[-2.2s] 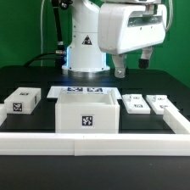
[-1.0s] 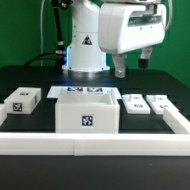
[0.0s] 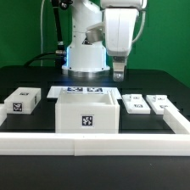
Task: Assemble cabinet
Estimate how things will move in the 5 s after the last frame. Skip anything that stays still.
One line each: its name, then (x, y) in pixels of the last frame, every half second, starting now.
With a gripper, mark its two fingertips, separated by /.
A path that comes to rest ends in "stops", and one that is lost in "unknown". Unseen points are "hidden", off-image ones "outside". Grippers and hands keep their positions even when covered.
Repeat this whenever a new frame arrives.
white cabinet body: (88, 112) (88, 112) (88, 112) (88, 112) (88, 112) (89, 112) (88, 112) (87, 111) (94, 112) (101, 114) (109, 117)
gripper: (118, 80)/(120, 75) (117, 82)/(116, 76) (103, 87)/(102, 81) (101, 88)/(101, 82) (101, 98)/(101, 90) (102, 102)/(101, 95) (101, 100)/(102, 96) (101, 99)/(101, 98) (101, 99)/(101, 98) (104, 98)/(104, 98) (116, 101)/(116, 101)

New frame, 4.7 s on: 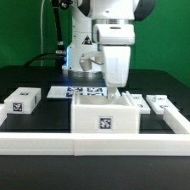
white cabinet body: (104, 114) (113, 118) (136, 121) (148, 123) stops
gripper: (113, 100)/(113, 99) (117, 102)/(116, 101) (139, 105)/(139, 104) (151, 106)/(150, 106) (152, 109)/(148, 103) (154, 112)/(146, 101) (155, 95)/(148, 87) (155, 92)/(149, 84) (164, 93)/(159, 86) (165, 98)/(160, 91) (166, 107)/(161, 98)

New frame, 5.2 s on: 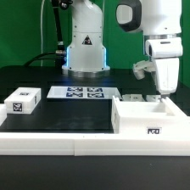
white cabinet door: (161, 105) (161, 105) (161, 106) (158, 93) (154, 92) (151, 92) (150, 91) (150, 91) (152, 95) (153, 97) (155, 101)
gripper: (166, 106)/(161, 98) (164, 103)/(163, 101) (164, 102)/(163, 102) (159, 89)/(158, 88) (154, 89)/(154, 88) (152, 88)/(152, 88) (151, 89)/(151, 88) (151, 88)/(151, 88) (153, 92)/(152, 91) (152, 93)/(152, 92) (155, 96)/(154, 95)

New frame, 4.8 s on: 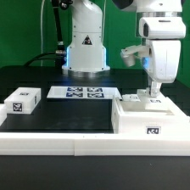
white cabinet door: (154, 100) (157, 103) (160, 108) (161, 110) stops
gripper: (155, 96)/(154, 95) (155, 97)/(154, 96) (160, 104)/(159, 103) (161, 106)/(160, 105) (164, 110)/(158, 101) (163, 103)/(155, 93) (152, 90)/(148, 81) (150, 89)/(147, 81) (142, 86)/(139, 78) (139, 92)/(135, 83) (138, 102)/(135, 92)

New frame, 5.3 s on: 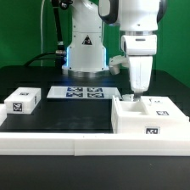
white cabinet door: (136, 104) (136, 104) (136, 105) (135, 103) (130, 91) (125, 88) (125, 91) (126, 91) (127, 92) (126, 93) (125, 94)
gripper: (138, 104)/(135, 94) (137, 103)/(135, 96) (136, 100)/(136, 100) (136, 100)/(135, 99) (132, 87)/(132, 86) (125, 82)/(125, 81) (126, 86)/(126, 85) (126, 86)/(126, 85) (127, 87)/(127, 87) (126, 88)/(126, 87) (123, 89)/(123, 88)

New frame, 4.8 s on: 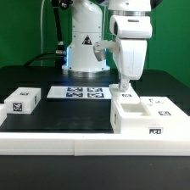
white cabinet door: (125, 94) (125, 94) (132, 102) (135, 106) (137, 110) stops
gripper: (123, 89)/(123, 88) (123, 89)/(123, 88) (130, 96)/(129, 95) (133, 101)/(133, 100) (135, 105)/(134, 104) (136, 106)/(133, 103) (138, 110)/(131, 99) (132, 90)/(133, 83) (128, 79)/(134, 75) (119, 82)/(142, 79) (118, 83)/(150, 79)

